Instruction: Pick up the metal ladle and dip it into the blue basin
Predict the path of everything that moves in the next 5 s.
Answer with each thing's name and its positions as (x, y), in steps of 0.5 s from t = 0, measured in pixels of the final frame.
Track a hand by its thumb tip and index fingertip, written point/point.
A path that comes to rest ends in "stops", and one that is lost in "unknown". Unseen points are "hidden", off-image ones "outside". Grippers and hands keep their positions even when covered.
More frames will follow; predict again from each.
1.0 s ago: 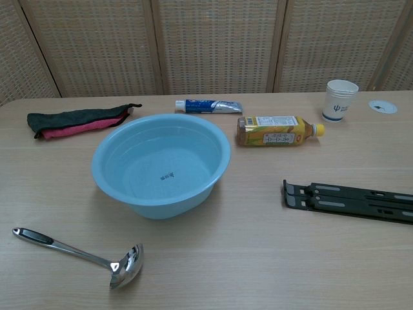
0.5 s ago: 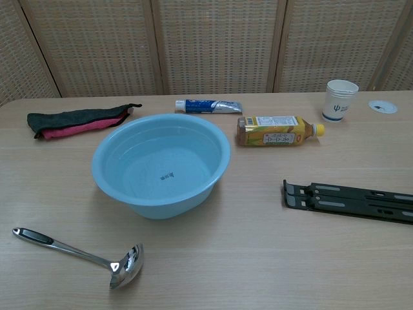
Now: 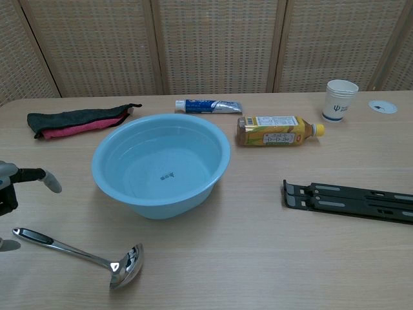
metal ladle: (89, 256) (89, 256) (89, 256) (89, 256) (89, 256) (89, 255) (89, 259) (95, 248) (107, 214) (132, 146) (154, 150)
grey robot hand: (19, 245)/(59, 191) (35, 251)/(59, 220) (41, 247)/(56, 230) (45, 246)/(56, 235) (48, 247)/(58, 238) (51, 244)/(59, 237) (52, 242)/(59, 235) (50, 220)/(58, 212) (61, 184)/(69, 177) (88, 123)/(94, 118) (120, 125)/(125, 120)

